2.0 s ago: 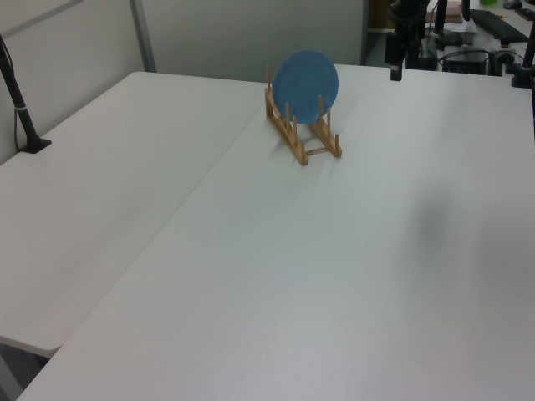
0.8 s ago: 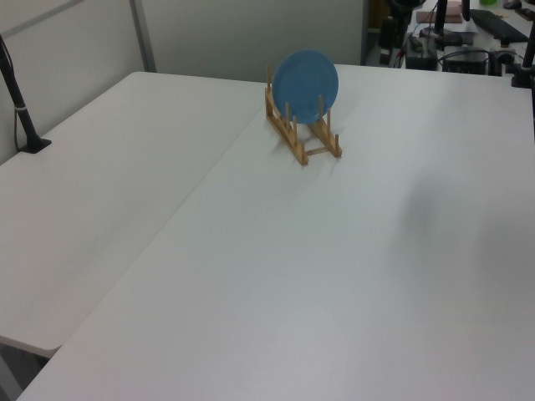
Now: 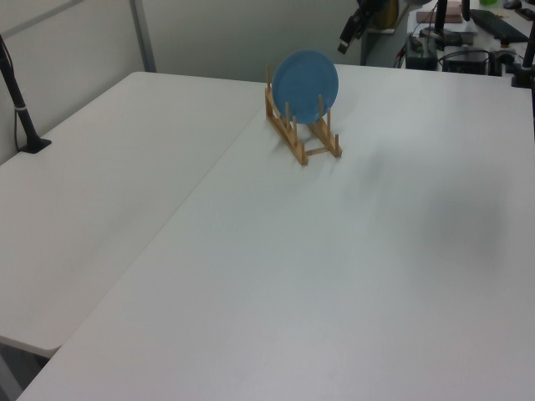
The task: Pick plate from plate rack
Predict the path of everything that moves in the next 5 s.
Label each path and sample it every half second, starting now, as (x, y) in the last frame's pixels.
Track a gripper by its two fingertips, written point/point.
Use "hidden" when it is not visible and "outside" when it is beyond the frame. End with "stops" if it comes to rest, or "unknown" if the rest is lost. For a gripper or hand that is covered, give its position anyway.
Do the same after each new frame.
gripper: (355, 38)/(341, 51) (328, 49)/(320, 57) (323, 50)/(315, 57) (325, 47)/(318, 54) (326, 46)/(321, 52) (326, 42)/(321, 49) (329, 35)/(324, 43) (327, 47)/(322, 54) (326, 53)/(321, 60) (328, 60)/(324, 68) (327, 60)/(326, 63)

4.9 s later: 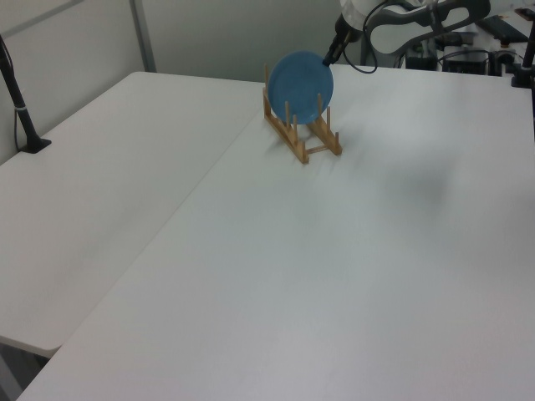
blue plate: (300, 88) (302, 88) (304, 86) (303, 88) (303, 88) (303, 82) (304, 60) (315, 72) (355, 113) (401, 158) (420, 188)
gripper: (328, 59)/(325, 65) (327, 61)/(326, 62) (328, 59)/(327, 60) (328, 57)/(325, 63) (323, 61)/(321, 65) (322, 58)/(321, 60) (325, 33)/(325, 34) (335, 44)/(334, 45) (364, 95)/(364, 95) (401, 134)/(401, 135) (396, 165)/(401, 168)

